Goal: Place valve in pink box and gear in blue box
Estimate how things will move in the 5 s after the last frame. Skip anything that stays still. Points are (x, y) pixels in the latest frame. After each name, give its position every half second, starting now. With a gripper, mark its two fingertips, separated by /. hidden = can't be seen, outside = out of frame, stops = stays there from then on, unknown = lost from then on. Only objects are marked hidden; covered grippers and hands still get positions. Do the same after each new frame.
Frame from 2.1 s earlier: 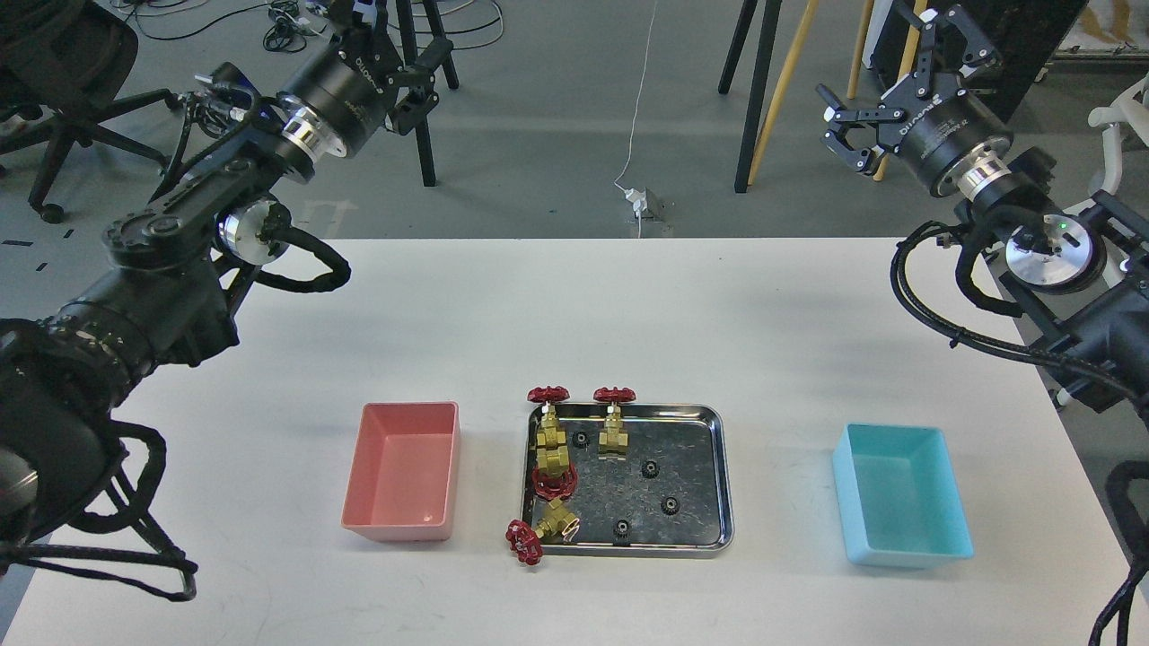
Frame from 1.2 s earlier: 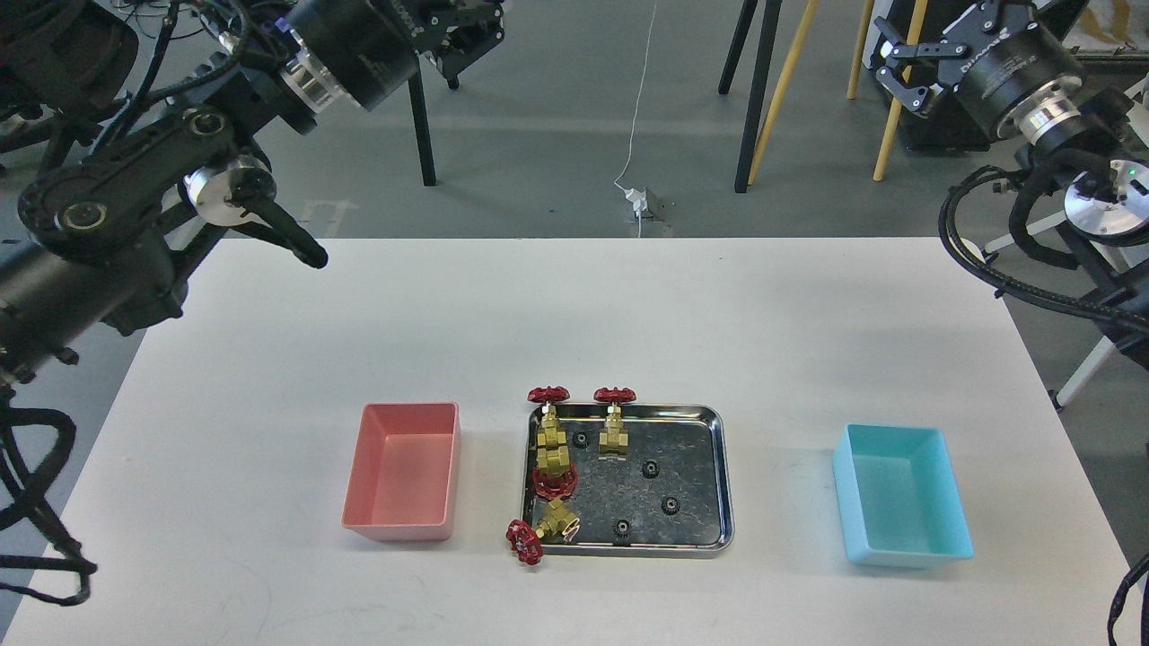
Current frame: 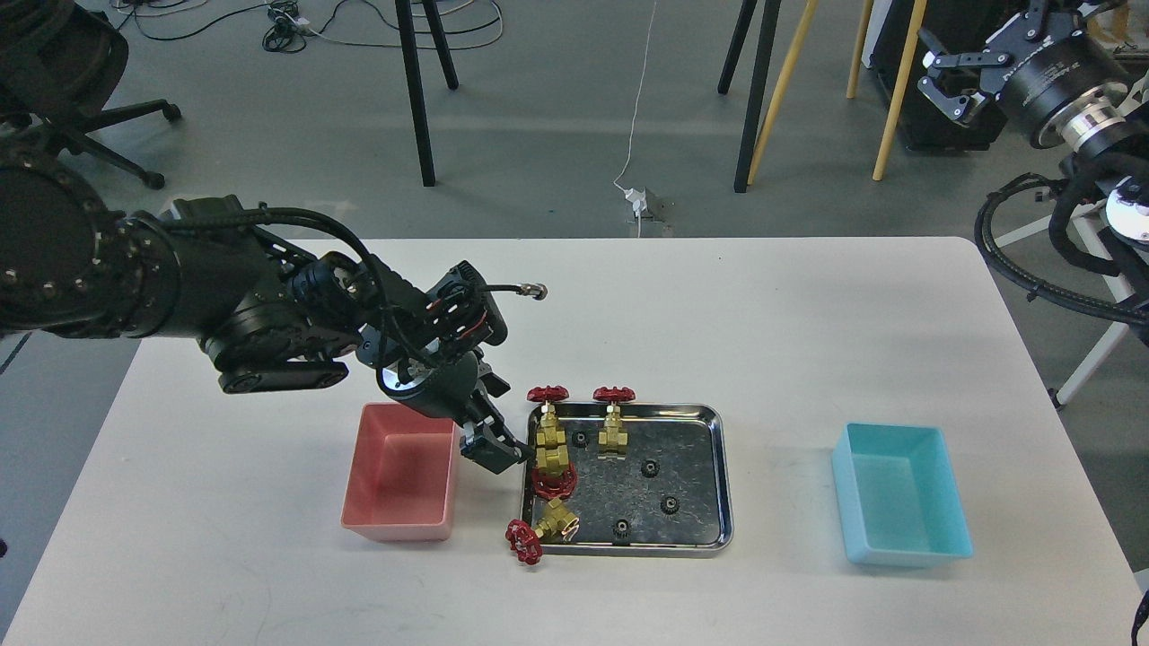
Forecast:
brass valve with red handwheel: (553, 472) (553, 472) (553, 472) (553, 472) (553, 471) (550, 463) (539, 433) (433, 408) (401, 444) (395, 450) (406, 456)
robot's left gripper: (517, 455)/(494, 396) (540, 476)/(516, 418) (540, 485)/(521, 441) (550, 478)/(535, 444) (552, 471)/(544, 454) (545, 454)/(541, 445) (527, 424)/(523, 416) (425, 396)/(421, 388) (390, 436)/(385, 428) (381, 447)/(375, 438) (396, 456)/(380, 431)
robot's right gripper: outside/(919, 28) outside/(923, 47) outside/(923, 54) outside/(922, 71) (1001, 0)/(921, 76) (1007, 6)/(928, 81) outside/(938, 13) outside outside/(942, 5) outside/(940, 15) outside/(940, 27)

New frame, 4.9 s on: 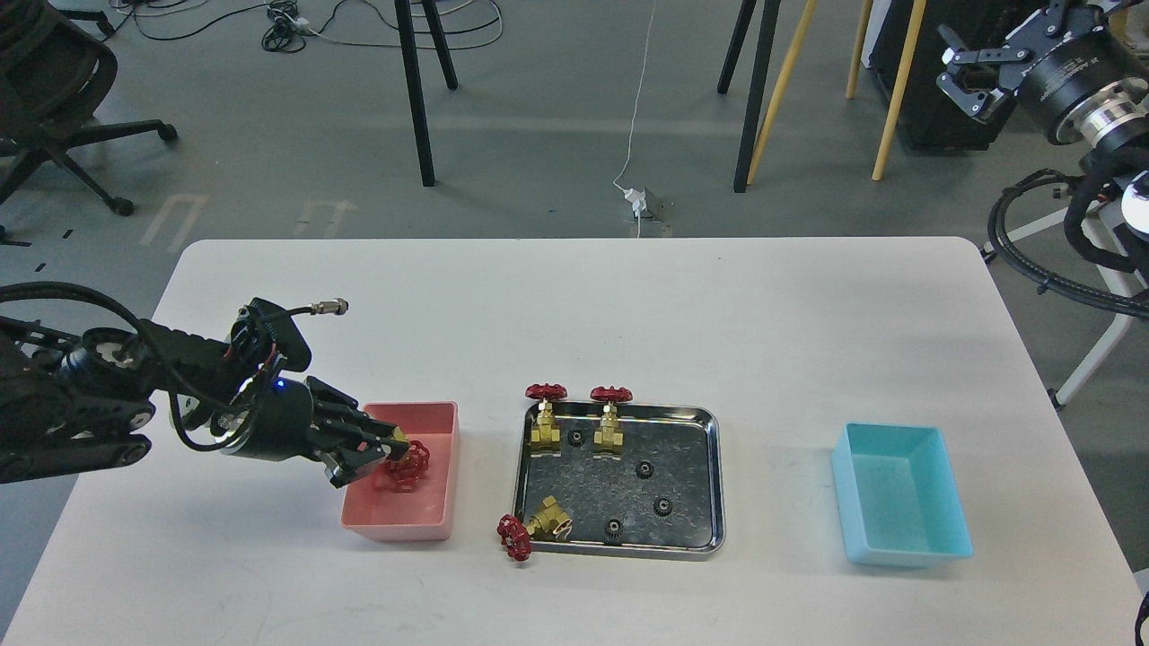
brass valve with red handwheel: (402, 456) (425, 459) stops
robot's left gripper: (393, 455)/(381, 436) (402, 454)/(375, 414) (401, 210)/(362, 208) outside/(481, 42) (471, 43)/(478, 103) (488, 64)/(495, 124) (493, 81)/(500, 141) (493, 88)/(500, 147) (491, 99)/(498, 157) stops
robot's right gripper: outside/(940, 25) outside/(924, 35) (712, 90)/(738, 157) (628, 369)/(688, 341) (622, 464)/(650, 426) (657, 504)/(683, 464) (657, 513)/(682, 477) (666, 502)/(688, 472) (653, 506)/(676, 476) (656, 502)/(680, 474) (645, 507)/(671, 481)

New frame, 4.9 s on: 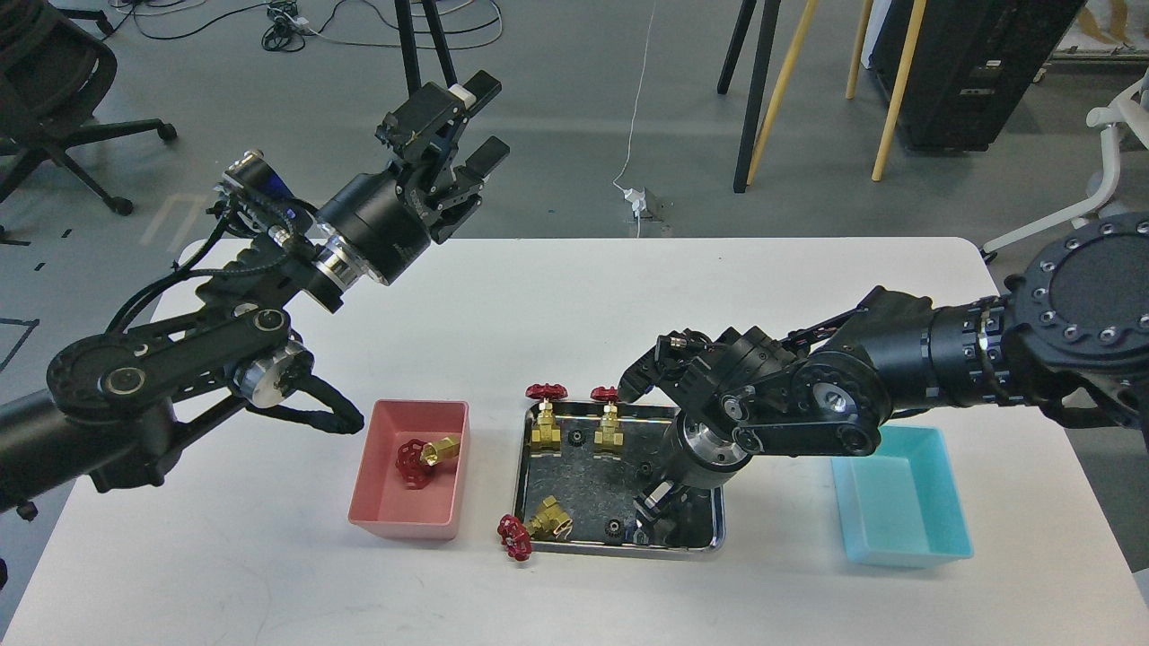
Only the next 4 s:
small black gear: hidden hidden hidden hidden (647, 504) (669, 464) (884, 444) (907, 489) (899, 459)
robot's left gripper: (488, 106)/(495, 164) (486, 115)/(492, 172) (485, 118)/(492, 175) (484, 119)/(491, 176) (484, 120)/(490, 177) (485, 120)/(491, 177) (514, 136)/(520, 192) (539, 141)/(545, 198) (530, 74)/(538, 137)
robot's right gripper: (645, 506)/(671, 479) (652, 511)/(678, 486) (643, 505)/(669, 481) (644, 513)/(665, 494) (653, 498)/(656, 496) (631, 450)/(633, 448) (903, 436)/(905, 434) (891, 482)/(955, 447) (813, 208)/(863, 252)

